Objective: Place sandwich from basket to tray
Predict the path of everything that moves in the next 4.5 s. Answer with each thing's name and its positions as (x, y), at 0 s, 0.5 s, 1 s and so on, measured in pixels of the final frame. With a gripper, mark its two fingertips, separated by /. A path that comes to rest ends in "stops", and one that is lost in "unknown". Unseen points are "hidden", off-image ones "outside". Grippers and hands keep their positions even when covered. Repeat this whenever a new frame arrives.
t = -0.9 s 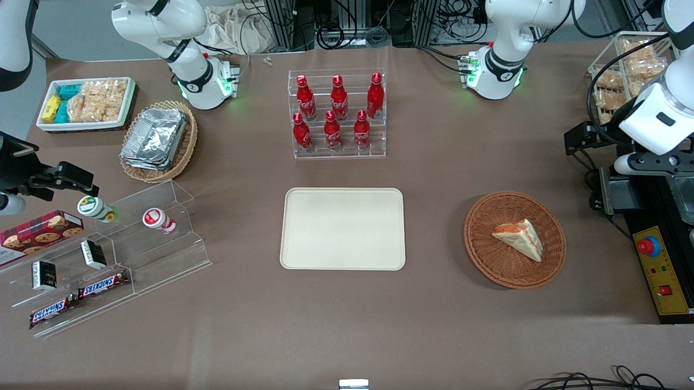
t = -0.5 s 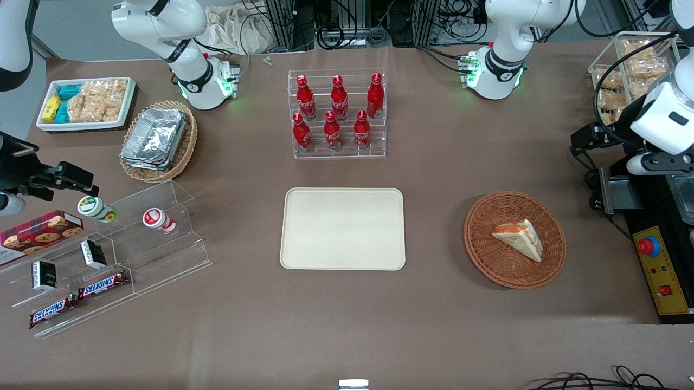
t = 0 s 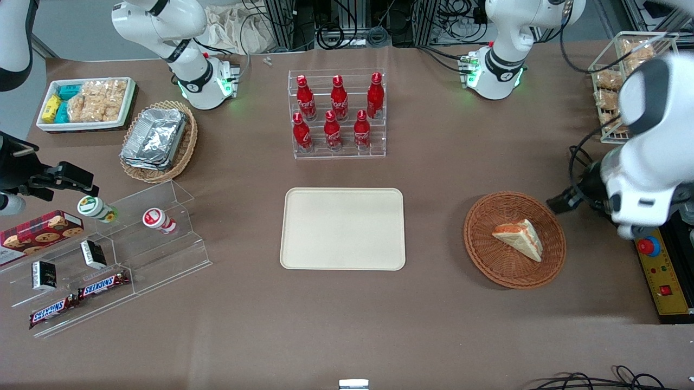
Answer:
triangular sandwich: (520, 238) (520, 238) (520, 238) (520, 240) (474, 220) (429, 218) (389, 231) stops
gripper: (555, 209)/(584, 185) (542, 240)/(557, 214) (524, 250)/(535, 225) (518, 247)/(524, 234) (506, 214)/(511, 210) (400, 196)/(407, 196) (387, 220)/(392, 221) (380, 224)/(404, 223) (431, 193)/(468, 187) (527, 152)/(569, 151)

